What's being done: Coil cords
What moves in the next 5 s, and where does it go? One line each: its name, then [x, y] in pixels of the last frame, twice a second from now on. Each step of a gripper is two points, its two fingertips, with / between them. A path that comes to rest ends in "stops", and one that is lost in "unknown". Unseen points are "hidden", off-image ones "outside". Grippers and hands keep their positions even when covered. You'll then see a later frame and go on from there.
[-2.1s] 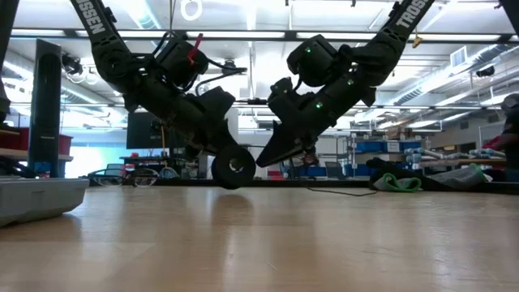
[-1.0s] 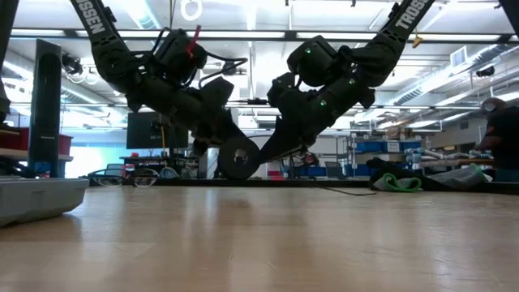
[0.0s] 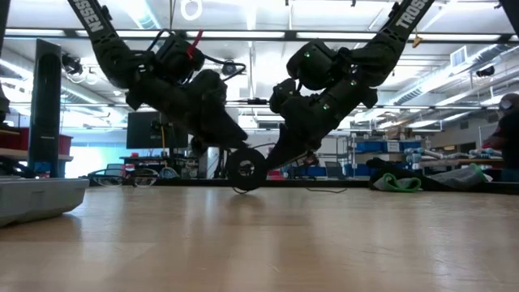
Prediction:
black wire spool: [246, 169] [246, 170] [246, 170] [244, 170] [245, 170] [246, 172] [247, 172] [249, 172] [250, 171] [252, 170] [258, 163]
thin black cord: [289, 168] [287, 168] [285, 168] [284, 168] [284, 168] [285, 168] [286, 165] [276, 175] [266, 185] [259, 193] [262, 193]
robot's left gripper: [246, 145]/[248, 137] [238, 149]/[239, 146] [236, 150]/[236, 147] [237, 157]/[236, 153] [241, 161]/[241, 158] [242, 161]/[242, 161] [242, 163]/[242, 163] [240, 164]/[240, 164] [243, 162]/[243, 162] [243, 161]/[243, 161] [253, 151]/[253, 151]
robot's right gripper: [263, 170]/[263, 170] [262, 169]/[262, 169] [263, 171]/[263, 171] [262, 171]/[262, 171] [263, 171]/[263, 171] [262, 171]/[262, 171] [261, 160]/[262, 161] [314, 148]/[316, 151] [300, 171]/[302, 170] [282, 177]/[283, 176] [281, 176]/[285, 178]

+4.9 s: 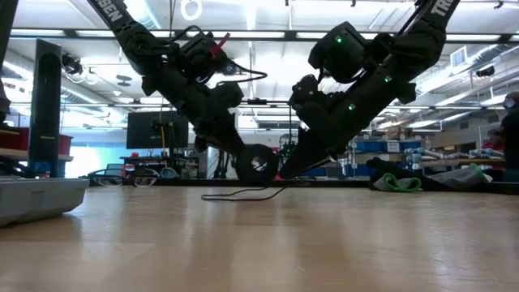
black wire spool: [256, 165] [264, 157] [264, 157] [264, 157] [259, 163] [252, 165] [256, 157] stops
robot's right gripper: [281, 176]/[285, 177] [279, 173]/[283, 176] [278, 172]/[282, 174] [278, 172]/[282, 174] [278, 172]/[282, 174] [277, 170]/[281, 173] [270, 162]/[276, 168] [278, 172]/[281, 175] [224, 181]/[230, 182] [205, 196]/[214, 196] [224, 193]/[234, 193]

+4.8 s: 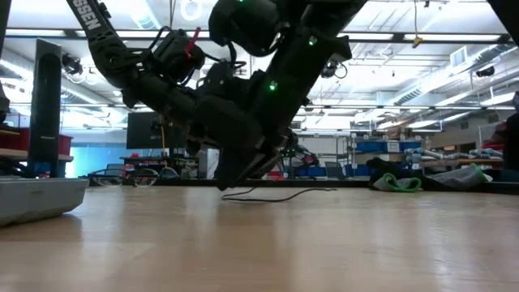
black wire spool: [255, 157] [255, 157] [255, 157] [255, 157] [257, 153] [265, 138] [269, 125] [271, 120] [272, 116] [272, 113] [276, 101]
thin black cord: [270, 195] [270, 195] [280, 187] [281, 168] [285, 150] [299, 154] [298, 162] [294, 154] [291, 148] [293, 142] [302, 131]
robot's left gripper: [246, 149]/[246, 149] [246, 148]/[246, 148] [246, 148]/[246, 148] [246, 148]/[246, 148] [246, 149]/[246, 149] [256, 126]/[256, 126] [257, 123]/[257, 123] [259, 117]/[259, 117] [262, 109]/[262, 109] [260, 114]/[260, 114] [266, 95]/[266, 95]
robot's right gripper: [222, 185]/[231, 184] [223, 203]/[233, 202] [242, 184]/[242, 184] [245, 155]/[245, 155] [266, 115]/[266, 115] [302, 129]/[302, 129] [289, 135]/[289, 135] [311, 140]/[311, 140] [311, 141]/[311, 141] [309, 154]/[309, 154] [349, 125]/[349, 126]

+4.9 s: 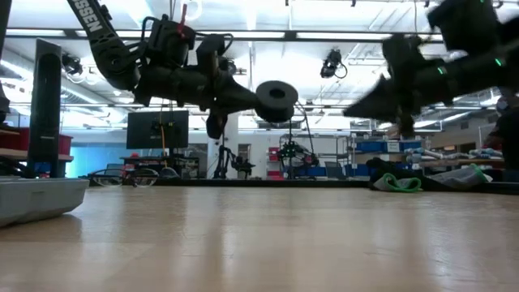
black wire spool: [276, 101] [279, 99] [283, 97] [282, 97] [281, 98] [279, 101] [276, 104] [271, 114] [264, 130] [267, 128] [266, 132]
thin black cord: [302, 131] [303, 129] [305, 126] [306, 127] [306, 131] [305, 136] [305, 142] [302, 148] [298, 153] [298, 154] [295, 159]
robot's left gripper: [264, 100]/[264, 100] [273, 84]/[273, 84] [270, 96]/[270, 96] [271, 92]/[271, 92] [269, 96]/[269, 96] [268, 98]/[268, 98] [266, 98]/[266, 98] [261, 111]/[261, 111] [255, 122]/[255, 122] stops
robot's right gripper: [341, 113]/[341, 113] [320, 133]/[323, 135] [319, 136]/[325, 138] [304, 157]/[309, 157] [315, 172]/[316, 172] [308, 185]/[308, 185] [309, 198]/[309, 198] [299, 189]/[300, 190] [293, 183]/[293, 183] [300, 197]/[301, 197] [322, 196]/[326, 202]

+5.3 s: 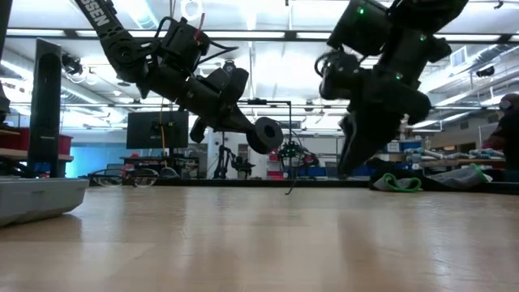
black wire spool: [265, 135] [266, 136] [267, 135] [268, 135] [268, 135] [268, 135] [270, 133] [270, 132] [269, 135] [266, 134] [268, 125]
thin black cord: [294, 160] [294, 160] [295, 160] [295, 160] [295, 160] [294, 160] [293, 160] [290, 162] [275, 162] [270, 148] [271, 133]
robot's left gripper: [255, 129]/[255, 129] [256, 129]/[256, 129] [257, 129]/[257, 129] [257, 129]/[257, 129] [258, 129]/[258, 129] [258, 129]/[258, 128] [259, 127]/[259, 127] [260, 126]/[260, 126] [259, 128]/[259, 128] [257, 124]/[257, 124] [258, 117]/[259, 117]
robot's right gripper: [346, 173]/[342, 174] [304, 159]/[296, 150] [305, 167]/[298, 160] [299, 177]/[297, 175] [299, 170]/[296, 167] [298, 174]/[290, 167] [299, 173]/[293, 169] [296, 179]/[295, 178] [276, 170]/[276, 170] [271, 157]/[271, 157] [275, 142]/[275, 142]

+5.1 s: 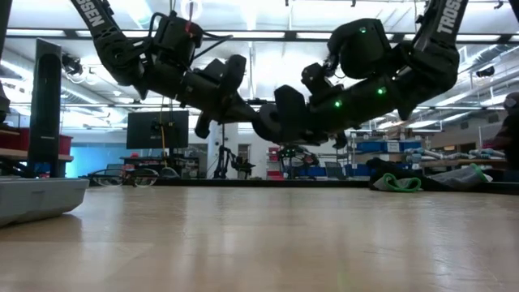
black wire spool: [269, 122] [271, 118] [272, 114] [270, 123] [267, 139] [269, 152] [272, 164] [275, 168] [279, 171] [282, 174] [290, 174]
thin black cord: [272, 130] [273, 129] [274, 128] [273, 142] [272, 162] [277, 171] [281, 179] [283, 181] [285, 182] [287, 182] [294, 184]
robot's left gripper: [259, 116]/[259, 116] [262, 108]/[262, 108] [262, 109]/[262, 108] [262, 109]/[262, 109] [255, 136]/[255, 136] [265, 161]/[265, 161] [261, 162]/[261, 162] [268, 168]/[268, 168] [268, 169]/[271, 164] stops
robot's right gripper: [274, 141]/[274, 141] [278, 135]/[278, 135] [266, 119]/[266, 119] [268, 117]/[268, 117] [266, 111]/[266, 111] [277, 107]/[277, 107] [310, 149]/[310, 149] [300, 139]/[300, 140] [295, 131]/[296, 131] [294, 131]/[294, 131] [297, 137]/[297, 137]

